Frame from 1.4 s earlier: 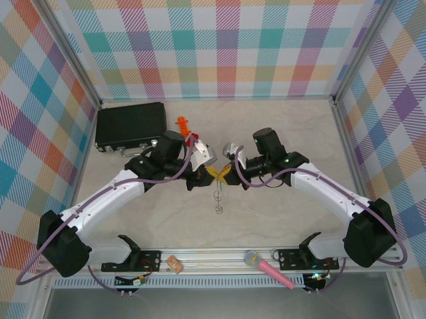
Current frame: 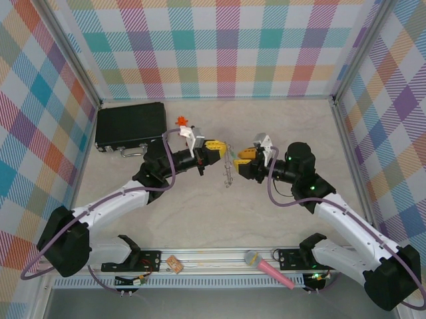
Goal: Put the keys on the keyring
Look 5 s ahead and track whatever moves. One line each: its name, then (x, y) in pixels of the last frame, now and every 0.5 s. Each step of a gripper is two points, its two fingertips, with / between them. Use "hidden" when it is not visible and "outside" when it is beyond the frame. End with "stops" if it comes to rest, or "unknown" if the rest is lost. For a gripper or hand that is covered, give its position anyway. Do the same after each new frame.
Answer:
robot's right gripper: (234, 162)/(238, 155) (227, 158)/(230, 152) (233, 153)/(236, 147) (234, 149)/(236, 146) (230, 151)/(230, 150) (231, 153)/(232, 151) (237, 149)/(238, 145) (235, 148)/(235, 146) (235, 147)/(235, 147) (231, 149)/(231, 148) (237, 148)/(238, 144)

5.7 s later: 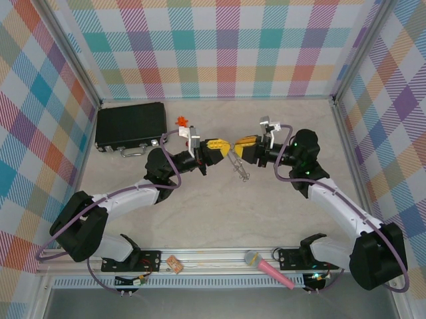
large metal keyring disc with small rings: (236, 161) (231, 161) (231, 161) (231, 161) (231, 162) (228, 164) (225, 167) (225, 170) (228, 175) (224, 179) (222, 181)
key with green tag: (235, 154) (234, 154) (234, 154) (234, 154) (233, 154) (233, 155) (232, 157) (231, 162) (230, 167) (226, 171) (225, 172)
robot's left gripper: (230, 145)/(230, 145) (229, 145)/(229, 145) (229, 145)/(229, 145) (229, 145)/(229, 145) (229, 145)/(229, 145) (229, 145)/(229, 145) (228, 144)/(229, 146) (222, 147)/(224, 150) (221, 166)/(222, 169) (218, 160)/(219, 163) (219, 161)/(220, 163)
robot's right gripper: (235, 147)/(236, 143) (233, 146)/(234, 143) (235, 145)/(237, 141) (233, 147)/(235, 143) (235, 144)/(238, 139) (231, 149)/(232, 145) (231, 150)/(231, 150) (232, 159)/(232, 159) (228, 160)/(228, 160) (226, 165)/(226, 165) (224, 167)/(224, 166)

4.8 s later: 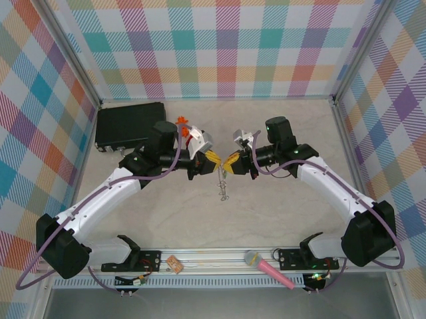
large metal keyring disc with small rings: (222, 181) (222, 181) (222, 181) (221, 181) (223, 181) (223, 176) (223, 165) (223, 155) (225, 157) (227, 159) (223, 161)
key with green tag: (224, 172) (225, 173) (225, 173) (224, 173) (225, 173) (224, 170) (225, 162) (226, 152) (229, 150) (231, 147) (232, 147)
robot's left gripper: (219, 160)/(220, 163) (219, 162)/(220, 164) (220, 162)/(221, 165) (220, 163)/(221, 165) (221, 165)/(222, 166) (220, 164)/(220, 164) (218, 147)/(218, 147) (220, 140)/(220, 140) (223, 142)/(223, 143) stops
robot's right gripper: (224, 167)/(224, 167) (224, 166)/(224, 166) (224, 166)/(224, 166) (224, 166)/(224, 166) (224, 167)/(224, 167) (227, 165)/(229, 158) (232, 159)/(236, 152) (224, 156)/(228, 148) (219, 155)/(223, 146) (226, 152)/(228, 149) (227, 151)/(227, 151)

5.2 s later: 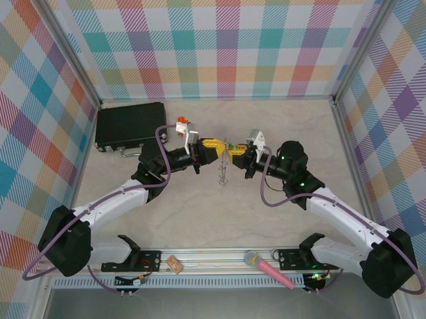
large metal keyring disc with small rings: (224, 161) (229, 165) (231, 162) (220, 152) (219, 122) (223, 124) (224, 134) (225, 144) (227, 150) (230, 154) (231, 154)
key with green tag: (232, 147) (234, 149) (235, 144) (230, 135) (226, 110) (226, 110) (230, 132) (235, 153) (237, 167) (238, 175) (239, 175)
robot's left gripper: (225, 145)/(225, 145) (224, 148)/(226, 151) (214, 138)/(224, 151) (189, 139)/(207, 151) (180, 144)/(199, 155) (179, 145)/(198, 156) (178, 146)/(198, 156) (178, 146)/(198, 157) (179, 146)/(198, 157) (178, 146)/(198, 156) (175, 146)/(198, 150)
robot's right gripper: (228, 151)/(228, 151) (231, 154)/(231, 153) (233, 151)/(233, 151) (223, 144)/(224, 144) (221, 118)/(222, 118) (223, 116)/(223, 116) (226, 138)/(226, 138) (231, 154)/(231, 154) (238, 172)/(238, 172) (243, 174)/(248, 173) (255, 161)/(270, 159)

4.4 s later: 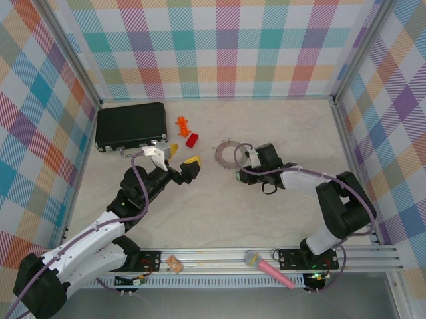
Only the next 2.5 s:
robot's left gripper: (178, 146)/(198, 156) (177, 148)/(199, 153) (149, 147)/(174, 144) (123, 159)/(147, 154) (129, 163)/(152, 159) (132, 159)/(154, 155)
robot's right gripper: (242, 175)/(246, 174) (252, 164)/(263, 162) (274, 156)/(299, 156) (278, 159)/(301, 156) (284, 156)/(307, 156) (284, 151)/(306, 152)

